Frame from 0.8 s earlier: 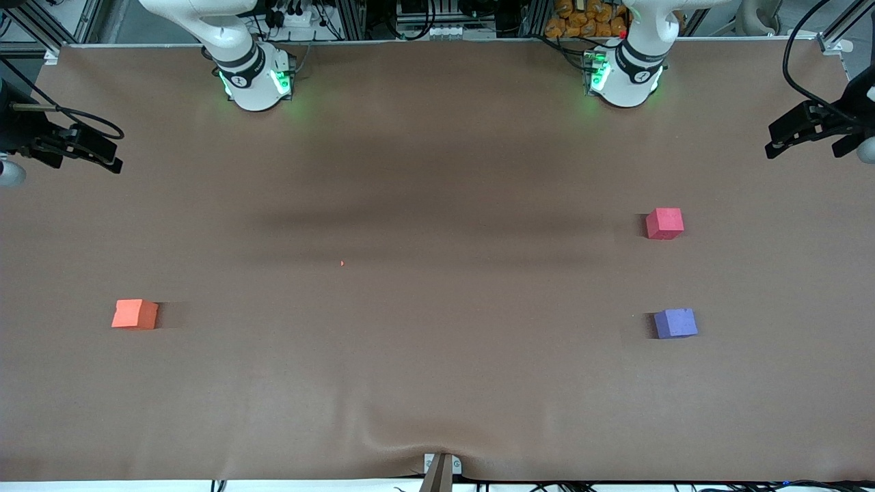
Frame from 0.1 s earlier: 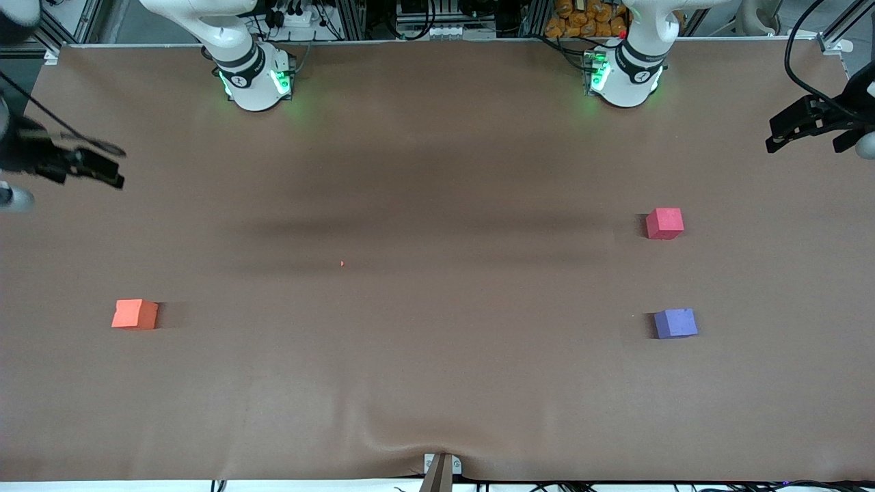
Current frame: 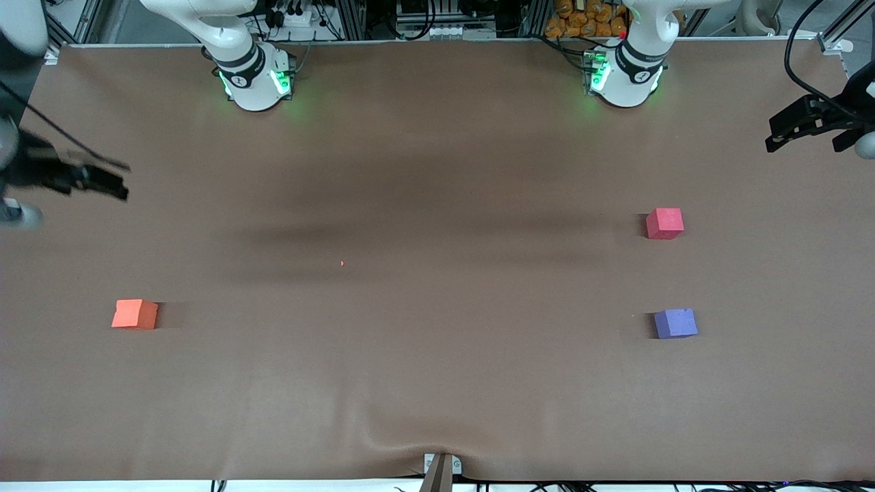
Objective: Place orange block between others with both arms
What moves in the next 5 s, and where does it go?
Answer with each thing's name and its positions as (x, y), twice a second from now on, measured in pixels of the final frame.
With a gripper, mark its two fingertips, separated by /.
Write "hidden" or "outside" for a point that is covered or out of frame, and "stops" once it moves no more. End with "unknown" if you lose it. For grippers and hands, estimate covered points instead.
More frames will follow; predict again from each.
orange block: (135, 314) (135, 314) (135, 314) (135, 314) (149, 313) (232, 313) (353, 290) (417, 266) (428, 259) stops
robot's left gripper: (770, 147)/(832, 146) (770, 147)/(832, 146) (769, 149)/(831, 147) (770, 149)/(832, 148) (770, 152)/(831, 150) (768, 155)/(829, 154) (768, 156)/(830, 154) (769, 156)/(830, 154) (730, 167)/(789, 170) (600, 203)/(652, 203) (460, 219)/(505, 218)
robot's right gripper: (73, 191)/(125, 196) (109, 291)/(151, 288) (95, 313)/(134, 306) (111, 318)/(147, 313) (125, 316)/(153, 312) (220, 324)/(238, 315) (358, 293)/(378, 289) (410, 261)/(431, 259) (408, 265)/(443, 263) (330, 283)/(371, 287) (210, 269)/(250, 272)

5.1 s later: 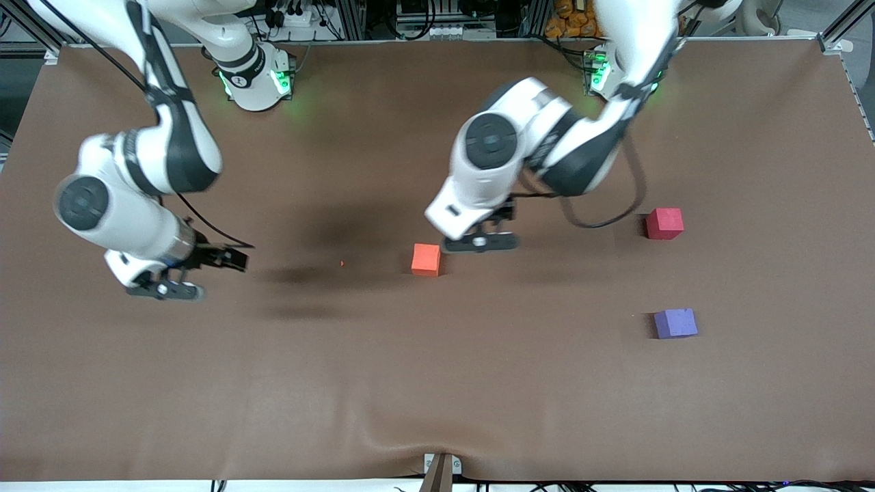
orange block: (427, 260) (427, 260) (427, 260) (427, 260) (455, 274) (505, 284) (605, 279) (627, 277) (649, 276) (667, 275) (666, 275)
robot's left gripper: (447, 223)/(491, 221) (405, 239)/(443, 240) (404, 250)/(441, 252) (408, 253)/(444, 255) (415, 262)/(436, 263) (474, 292)/(497, 288) (617, 272)/(641, 271) (667, 270)/(689, 272) (667, 272)/(688, 274) (658, 274)/(678, 275) (654, 276)/(688, 278)
robot's right gripper: (200, 264)/(241, 267) (120, 232)/(166, 228) (68, 185)/(122, 182) (43, 163)/(100, 165) (39, 158)/(97, 160) (42, 159)/(100, 161) (47, 159)/(104, 161) (51, 160)/(107, 161) stops

